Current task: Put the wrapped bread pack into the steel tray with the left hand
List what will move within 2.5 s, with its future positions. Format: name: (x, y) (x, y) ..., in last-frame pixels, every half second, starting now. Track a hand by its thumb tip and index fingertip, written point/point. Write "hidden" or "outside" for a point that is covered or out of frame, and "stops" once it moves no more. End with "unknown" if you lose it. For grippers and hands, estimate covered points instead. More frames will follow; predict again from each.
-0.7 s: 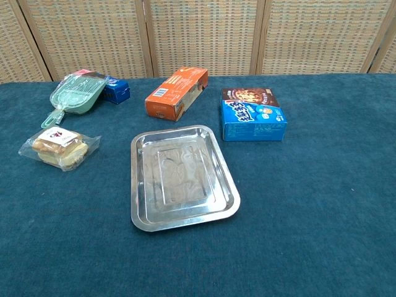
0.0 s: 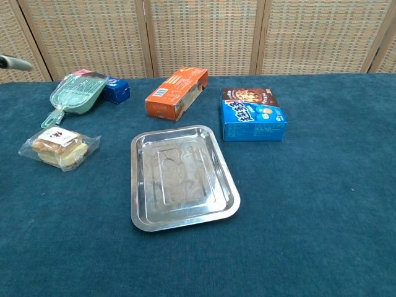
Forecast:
wrapped bread pack: (60, 148) (61, 149) (64, 141) (97, 136) (166, 159) (192, 172)
left robot hand: (0, 121)/(32, 67) (47, 152)/(78, 108) (60, 149)/(80, 120) (92, 144)/(111, 112) (159, 167)/(182, 134) (155, 147)/(188, 88)

